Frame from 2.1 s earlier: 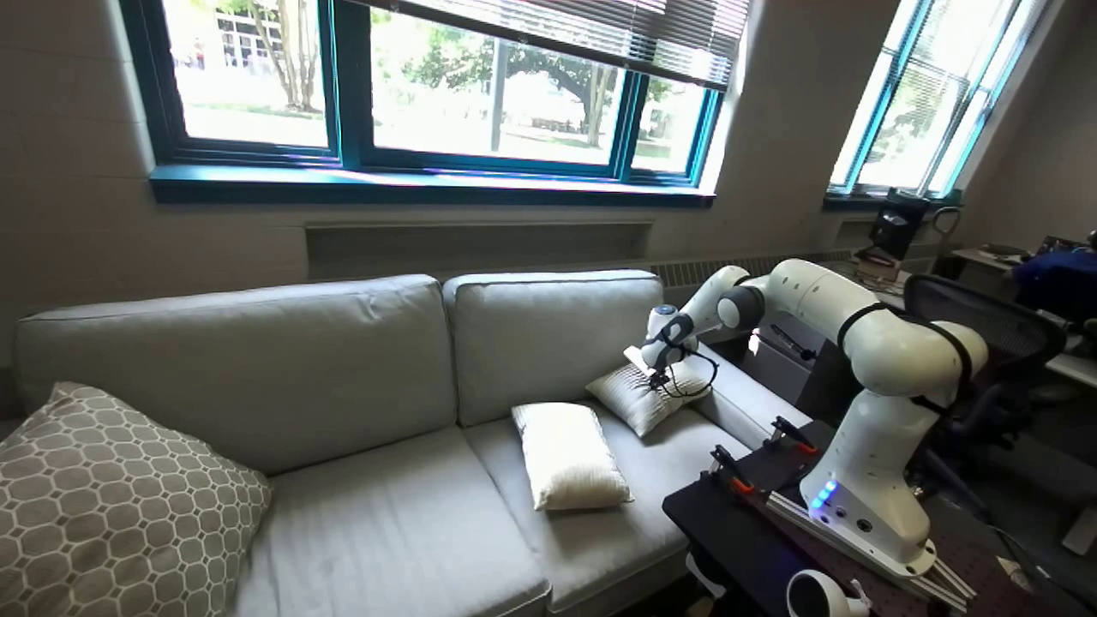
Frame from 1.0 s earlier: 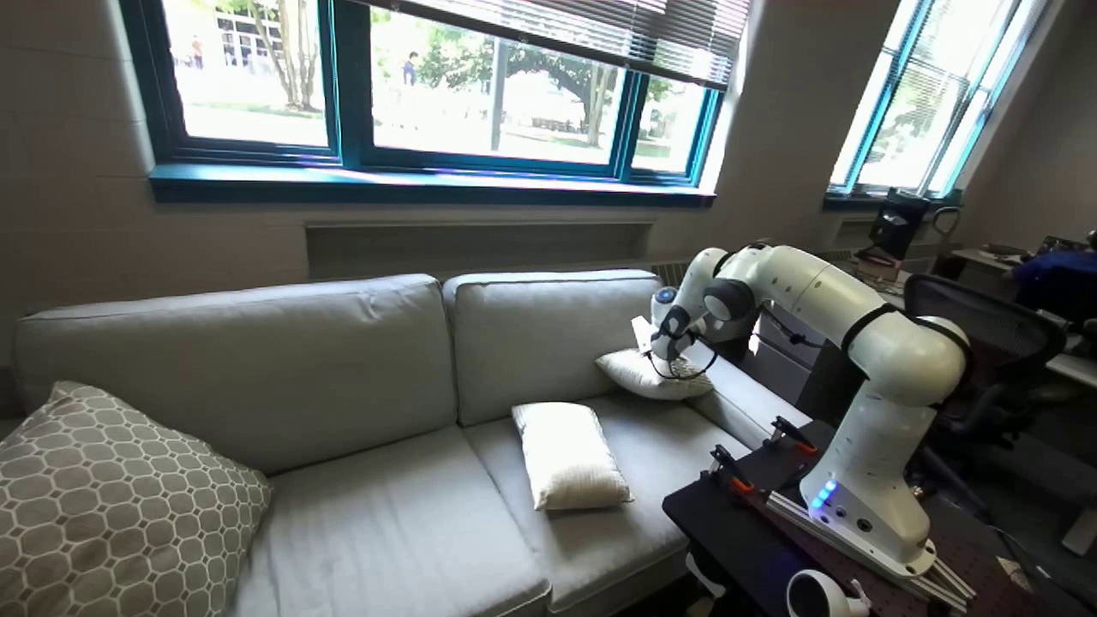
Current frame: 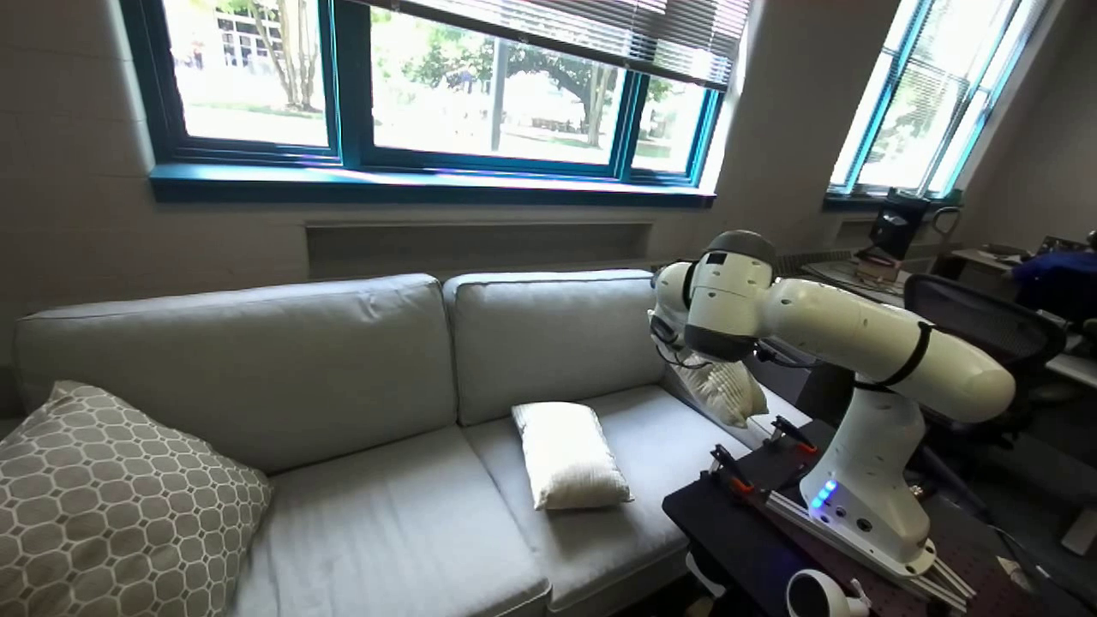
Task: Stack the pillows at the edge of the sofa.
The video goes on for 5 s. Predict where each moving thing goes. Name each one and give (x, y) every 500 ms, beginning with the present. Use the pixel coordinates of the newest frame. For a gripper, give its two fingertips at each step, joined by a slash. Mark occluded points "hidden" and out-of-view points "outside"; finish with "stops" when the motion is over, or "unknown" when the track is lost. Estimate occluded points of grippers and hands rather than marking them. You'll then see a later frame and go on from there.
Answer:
small white textured pillow: (716, 379) (760, 376) (757, 354) (752, 344) (745, 358) (730, 381) (734, 383) (738, 385) (730, 395) (714, 408) (719, 409)
gripper: (714, 331)/(714, 330) (746, 323)/(747, 322) (748, 300)/(748, 299) (736, 297)/(736, 296) (725, 317)/(725, 316) (719, 345)/(718, 344) (726, 349)/(726, 348) (729, 348)/(729, 348) (737, 350)/(737, 349) (738, 351)/(737, 342) (720, 356)/(717, 338)

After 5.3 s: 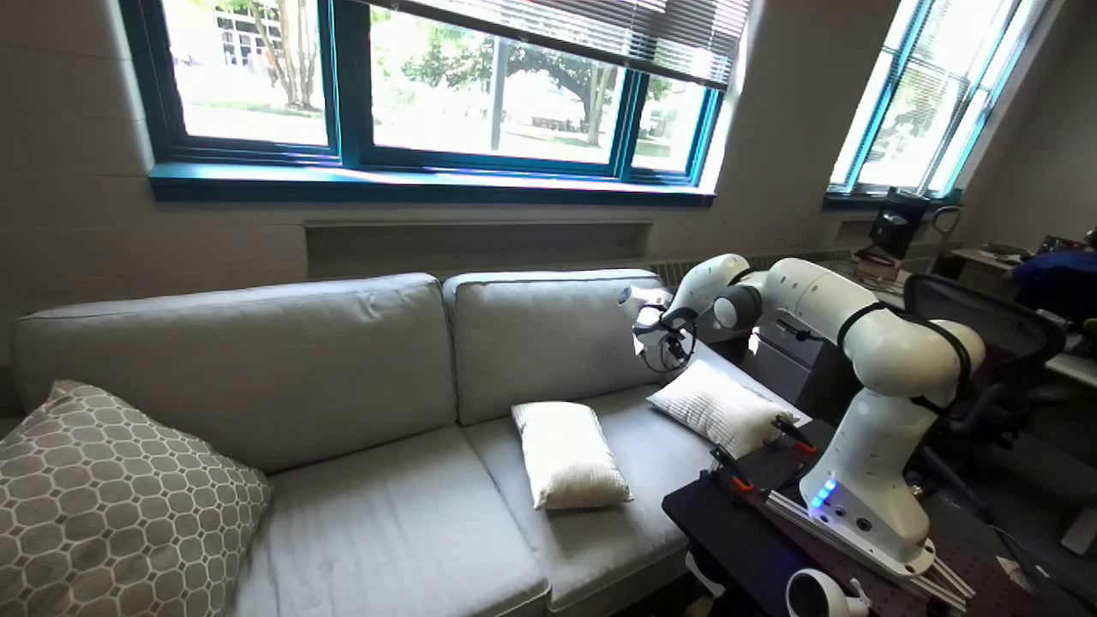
gripper: (688, 356)/(683, 338) (633, 354)/(626, 334) (607, 368)/(595, 347) (608, 379)/(594, 358) (608, 382)/(593, 361) (580, 387)/(562, 368) (543, 411)/(518, 397) (545, 428)/(517, 423) (569, 425)/(541, 430) (595, 413)/(568, 426) (564, 401)/(537, 408)

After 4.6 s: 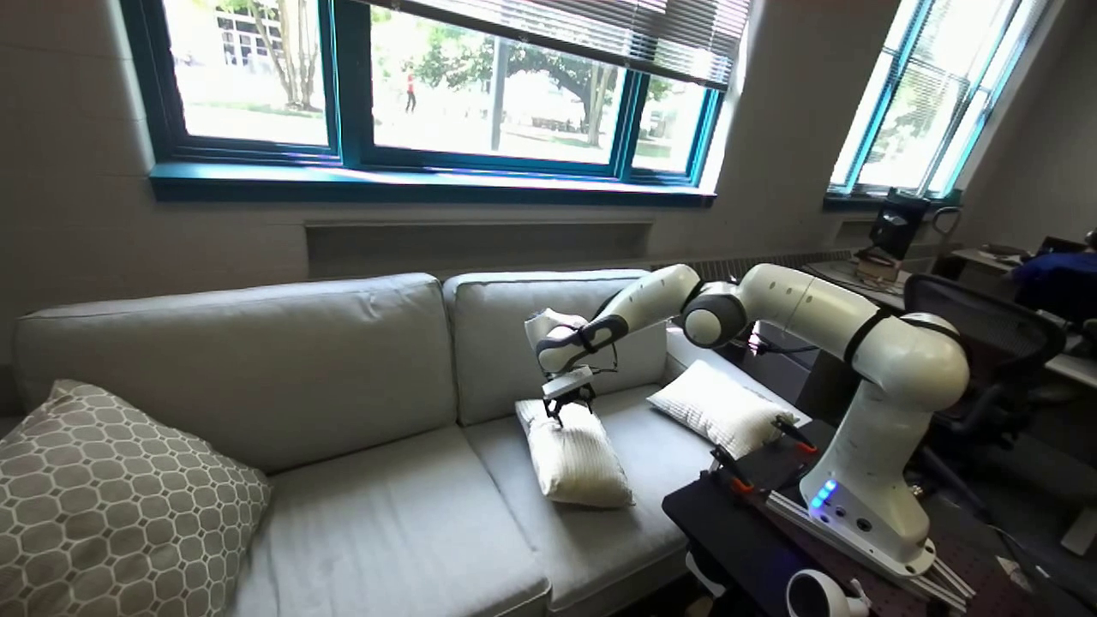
small white textured pillow: (574, 452) (569, 456) (569, 456) (569, 456) (569, 456) (574, 459) (576, 458) (564, 452) (551, 445) (538, 439) (547, 432)
gripper: (590, 410)/(563, 421) (560, 400)/(532, 405) (553, 400)/(525, 404) (550, 396)/(522, 399) (546, 419)/(517, 424) (563, 438)/(535, 448) (572, 442)/(554, 450) (566, 439)/(563, 440) (544, 417)/(542, 417) (537, 400)/(535, 400) (553, 396)/(552, 395)

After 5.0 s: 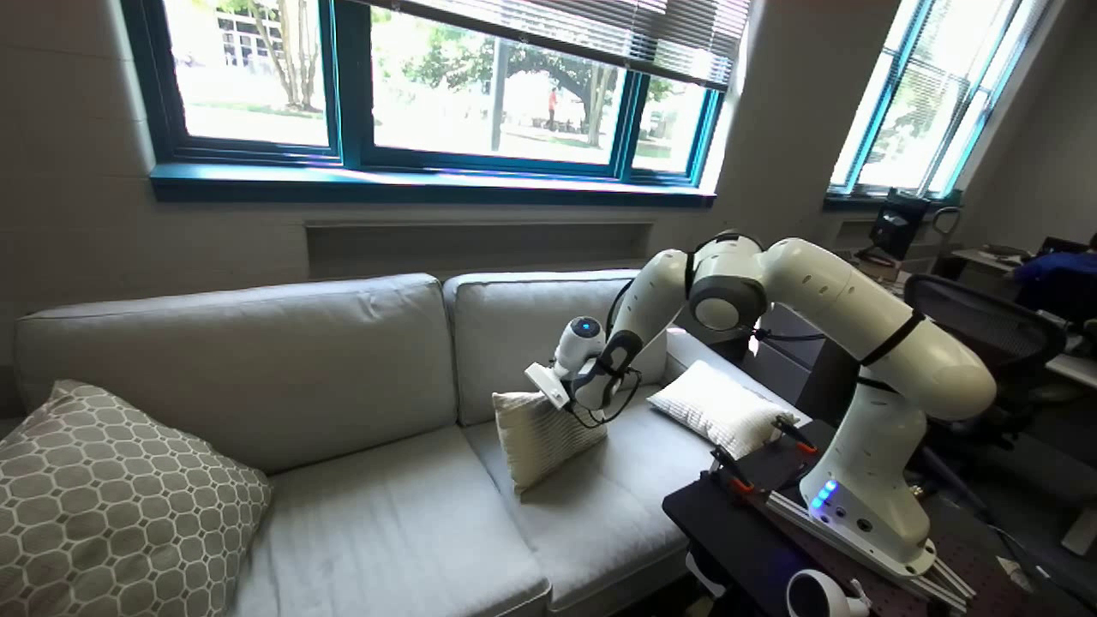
small white textured pillow: (547, 432) (593, 421) (661, 401) (718, 386) (715, 389) (690, 388) (681, 390) (684, 395) (687, 399) (686, 410) (687, 413)
gripper: (553, 396)/(552, 395) (591, 390)/(591, 388) (659, 382)/(659, 380) (730, 362)/(731, 360) (716, 352)/(717, 350) (688, 352)/(689, 350) (678, 360)/(678, 359) (676, 367)/(676, 366) (688, 364)/(688, 363) (684, 378)/(685, 378) (685, 379)/(686, 378)

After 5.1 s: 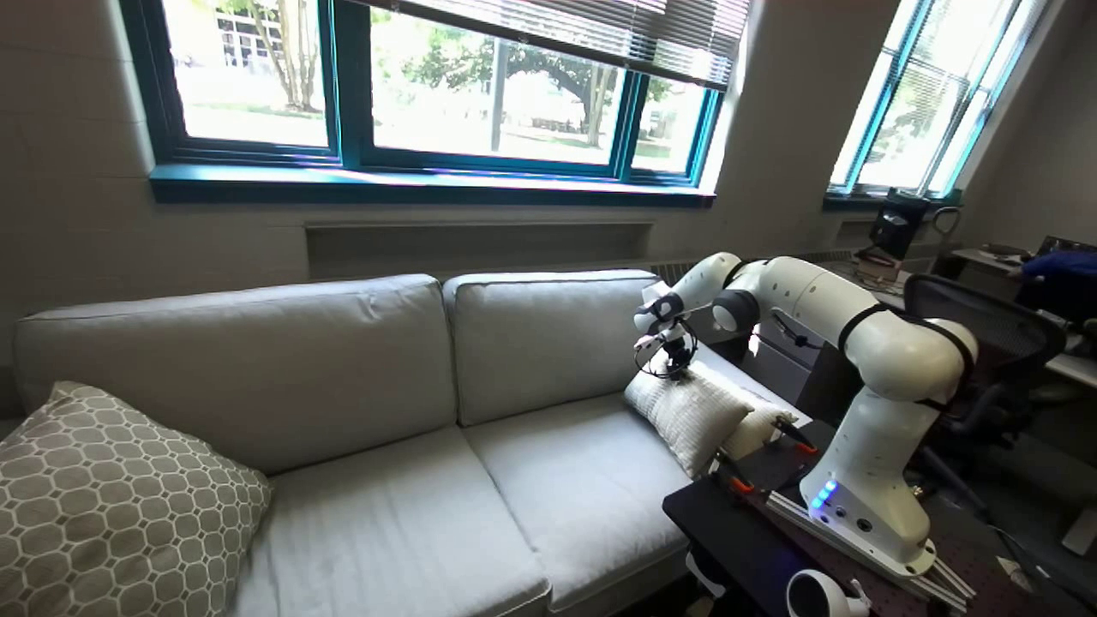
gripper: (687, 379)/(687, 378) (691, 380)/(694, 376) (689, 381)/(698, 370) (687, 359)/(697, 344) (693, 341)/(703, 323) (672, 336)/(676, 315) (637, 342)/(632, 318) (609, 353)/(599, 329) (608, 394)/(593, 372) (646, 414)/(628, 398) (664, 415)/(647, 400)

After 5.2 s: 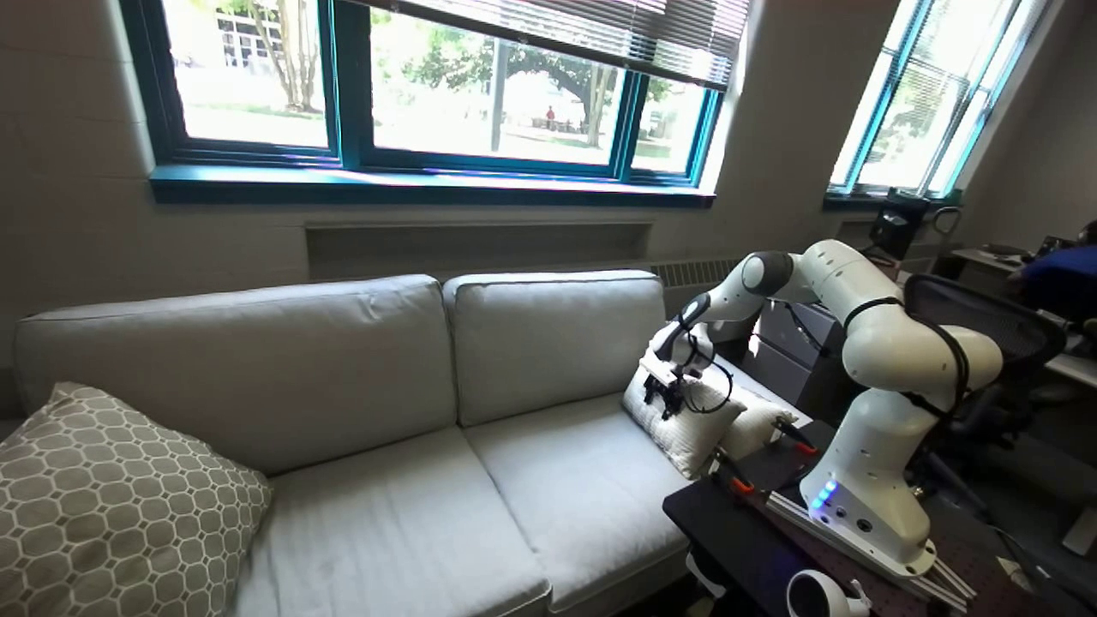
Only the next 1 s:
gripper: (665, 417)/(648, 402) (659, 409)/(642, 393) (652, 383)/(635, 365)

